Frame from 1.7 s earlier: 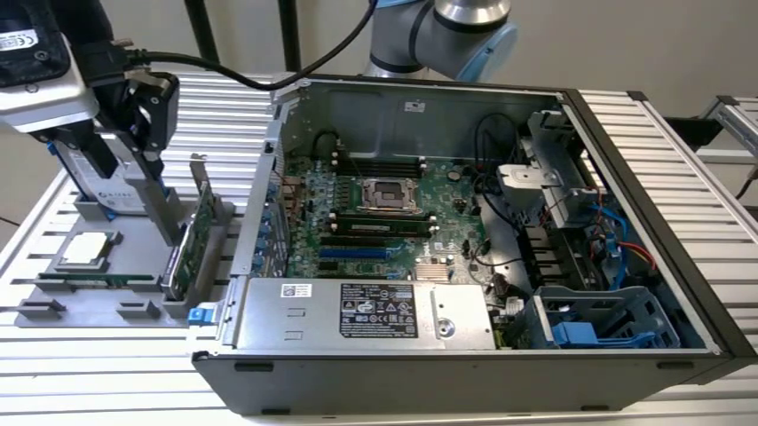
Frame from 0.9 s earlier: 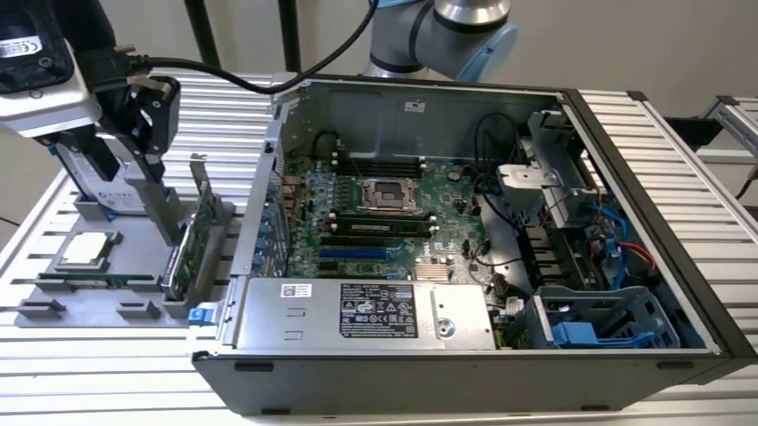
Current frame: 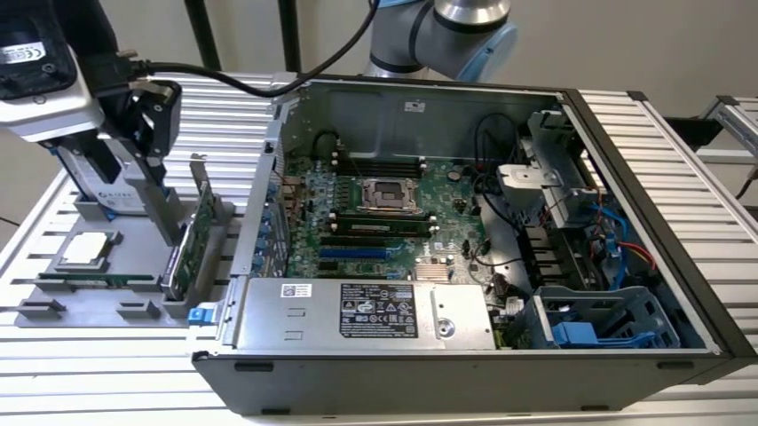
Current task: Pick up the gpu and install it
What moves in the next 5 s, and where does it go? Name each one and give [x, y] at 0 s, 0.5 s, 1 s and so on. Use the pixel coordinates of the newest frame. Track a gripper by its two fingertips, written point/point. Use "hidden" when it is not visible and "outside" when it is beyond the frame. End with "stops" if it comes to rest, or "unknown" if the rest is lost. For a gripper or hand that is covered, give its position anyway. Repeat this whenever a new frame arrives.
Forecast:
gripper: [181, 174]/[86, 169] [182, 175]/[87, 170] [183, 177]/[88, 172] [183, 177]/[88, 172] [184, 179]/[90, 174] [185, 183]/[92, 178] [187, 186]/[94, 181] [188, 189]/[96, 184] [189, 191]/[98, 186] stops

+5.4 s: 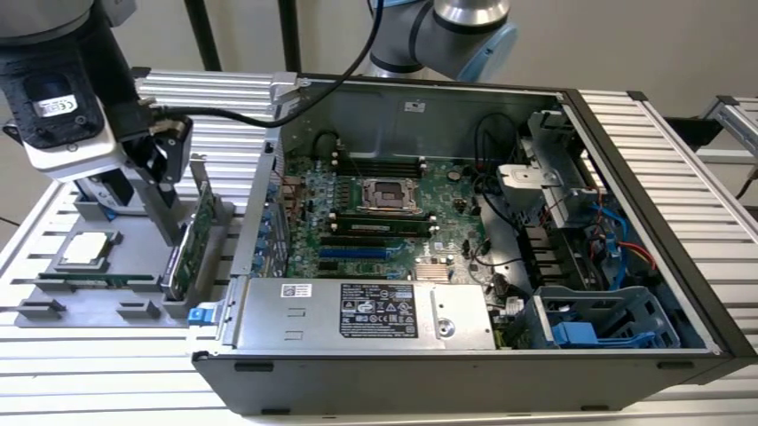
gripper: [191, 197]/[102, 193] [193, 199]/[104, 195] [194, 201]/[105, 197] [195, 203]/[107, 199] [195, 205]/[108, 201] [196, 206]/[109, 202] [196, 207]/[109, 202] [196, 208]/[110, 203] [197, 208]/[110, 204] stops

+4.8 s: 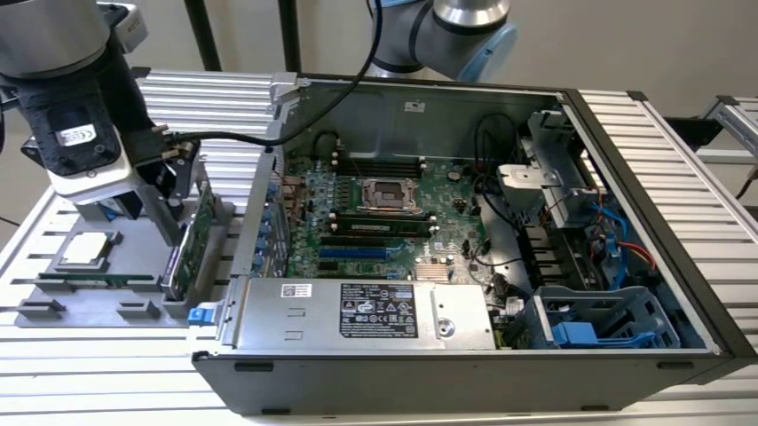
gripper: [198, 211]/[113, 207] [200, 214]/[115, 210] [201, 217]/[117, 213] [202, 219]/[119, 215] [203, 221]/[119, 217] [203, 221]/[120, 217] [203, 222]/[120, 218] [204, 223]/[121, 219] [204, 225]/[122, 221] stops

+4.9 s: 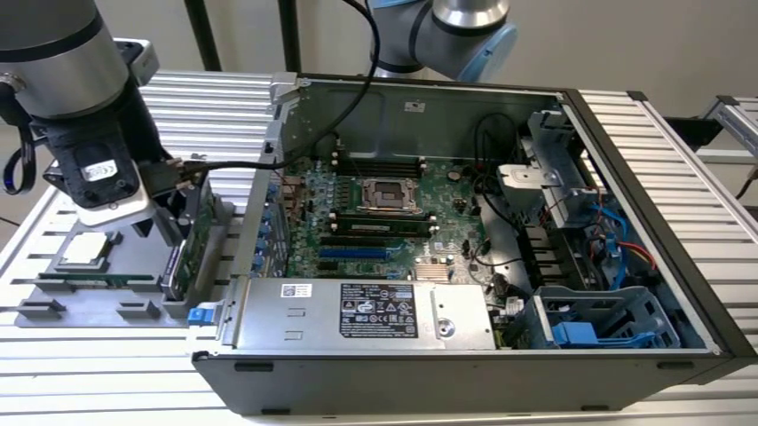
gripper: [206, 229]/[125, 225] [206, 230]/[126, 226] [207, 231]/[126, 227] [207, 232]/[127, 228] [208, 233]/[128, 229] [208, 233]/[128, 229] [208, 234]/[129, 231] [209, 236]/[130, 232] [210, 237]/[132, 234] stops

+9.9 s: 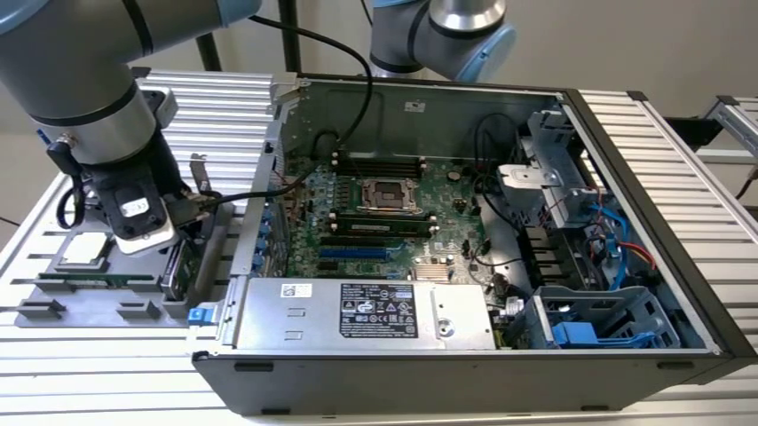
gripper: [218, 247]/[147, 244] [218, 247]/[147, 244] [218, 247]/[147, 244] [187, 251]/[187, 251] stops

